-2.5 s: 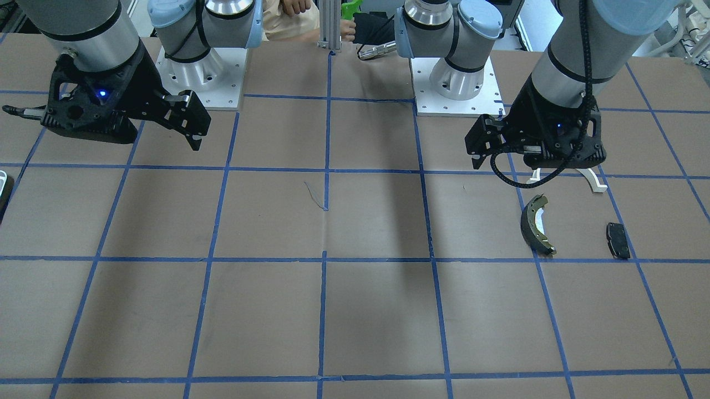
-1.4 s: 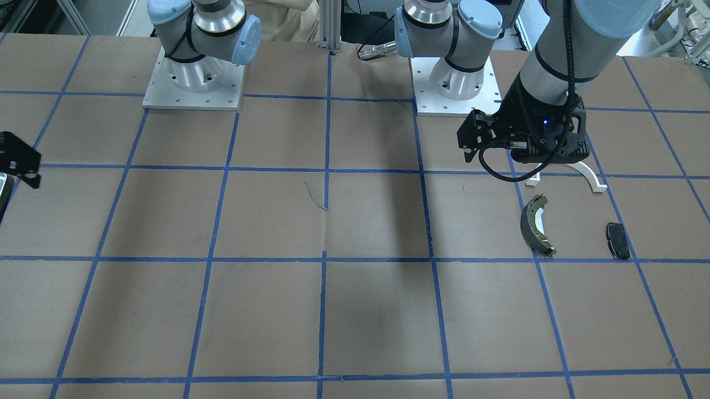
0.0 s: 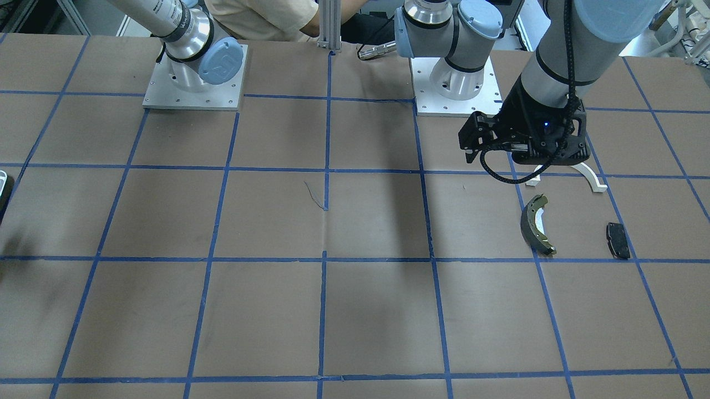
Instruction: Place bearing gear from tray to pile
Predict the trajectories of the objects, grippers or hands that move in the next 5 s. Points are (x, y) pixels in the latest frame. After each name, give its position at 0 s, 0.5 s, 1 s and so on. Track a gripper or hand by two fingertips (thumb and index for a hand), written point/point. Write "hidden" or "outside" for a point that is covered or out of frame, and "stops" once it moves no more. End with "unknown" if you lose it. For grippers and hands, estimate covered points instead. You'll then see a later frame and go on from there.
robot's right gripper: outside outside outside outside outside outside outside outside outside outside (91, 291)/(77, 298)

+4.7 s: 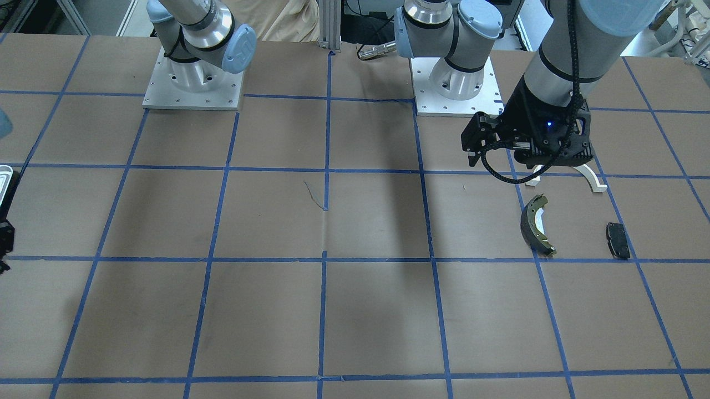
robot's left gripper: (524, 168)/(472, 166) (522, 166)/(470, 163) (522, 166)/(470, 163) (521, 171)/(470, 168) (524, 180)/(473, 177) (479, 193)/(431, 188) (419, 215)/(376, 210) (393, 237)/(354, 230) (379, 249)/(344, 242) (373, 252)/(347, 247) (369, 251)/(351, 248)
robot's right gripper: outside (143, 293)/(130, 298) (283, 276)/(271, 278) (350, 249)/(340, 250) (361, 249)/(338, 252) (265, 273)/(216, 269) (97, 276)/(48, 266) outside outside outside outside

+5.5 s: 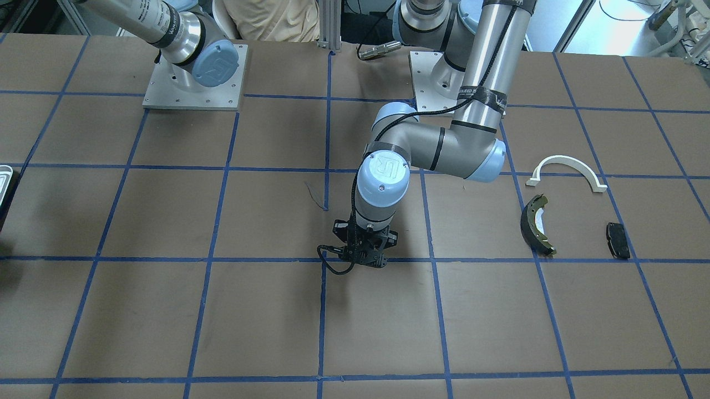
robot's left gripper: (365, 252)/(355, 250) (383, 260)/(372, 258) (479, 273)/(467, 271) (553, 255)/(542, 254) (579, 239)/(569, 238) (569, 242)/(559, 241) (559, 235)/(550, 234) (564, 228)/(554, 226) (567, 225)/(558, 224) (592, 228)/(555, 224) (599, 245)/(556, 239)
robot's right gripper: outside outside outside (88, 296)/(74, 297) (277, 273)/(265, 273) (362, 241)/(352, 241) (363, 242)/(329, 243) (264, 225)/(208, 224) (218, 166)/(158, 162) (186, 159)/(122, 157) (184, 145)/(120, 144)

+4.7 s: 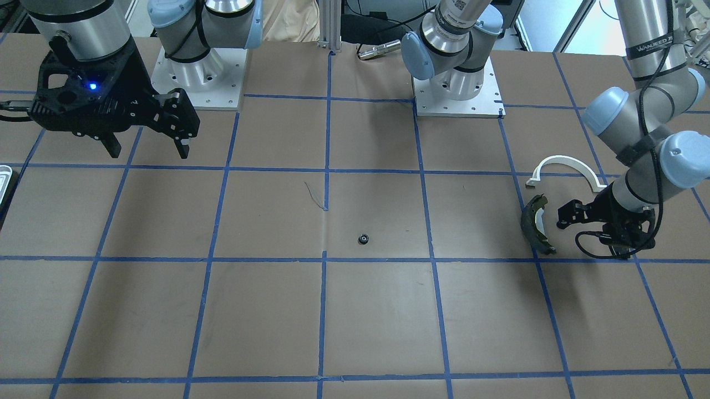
robot's left gripper: (600, 233)/(561, 228) (573, 248)/(529, 243) (464, 245)/(419, 240) (404, 251)/(363, 243) (391, 245)/(354, 237) (380, 244)/(349, 236) (378, 243)/(351, 236) (371, 245)/(358, 242) (394, 259)/(384, 257) (505, 272)/(494, 271) (590, 247)/(579, 247)
robot's right gripper: (183, 155)/(119, 154) (184, 142)/(121, 142) stops

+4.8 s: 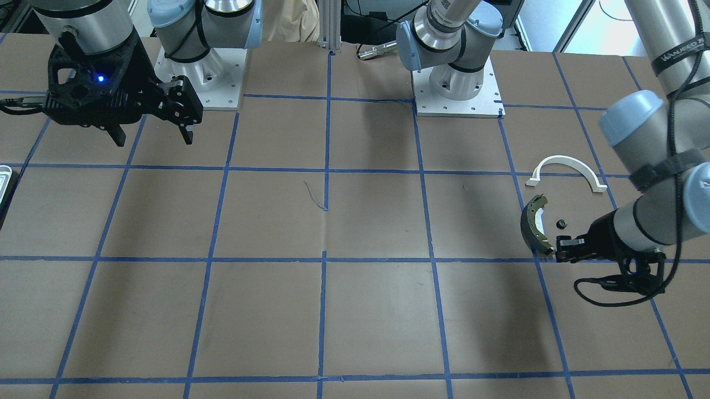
robot's left gripper: (569, 260)/(558, 259) (595, 235)/(586, 235) (581, 229)/(573, 229) (578, 224)/(570, 223) (578, 223)/(569, 222) (603, 221)/(570, 218) (627, 211)/(587, 207) (613, 208)/(561, 198) (545, 194)/(491, 186) (507, 176)/(453, 164) (522, 160)/(468, 148)
robot's right gripper: (188, 141)/(125, 142) (189, 141)/(126, 142) (190, 140)/(127, 142) (190, 140)/(127, 142) (190, 140)/(127, 142) (190, 140)/(128, 142) (190, 140)/(128, 142) (190, 140)/(128, 142) (190, 141)/(128, 143) (198, 141)/(137, 144) (205, 140)/(145, 142)

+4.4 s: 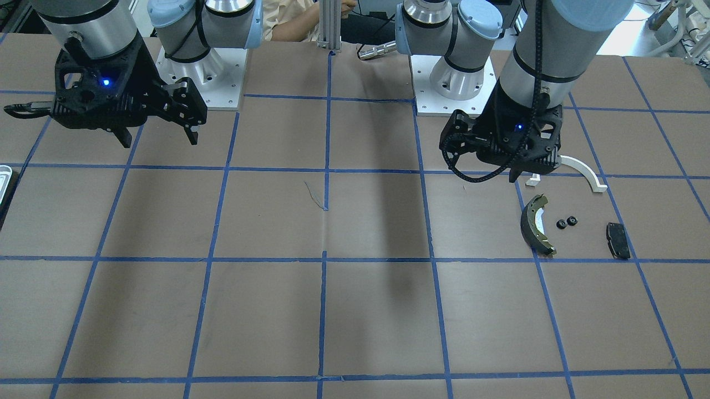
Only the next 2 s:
human hand: (351, 7)/(356, 3) (352, 19)/(359, 17) (353, 32)/(362, 30) (357, 31)/(367, 33) (359, 24)/(369, 30)
robot's left gripper: (509, 181)/(454, 169) (518, 163)/(464, 152) (526, 157)/(473, 145) stops

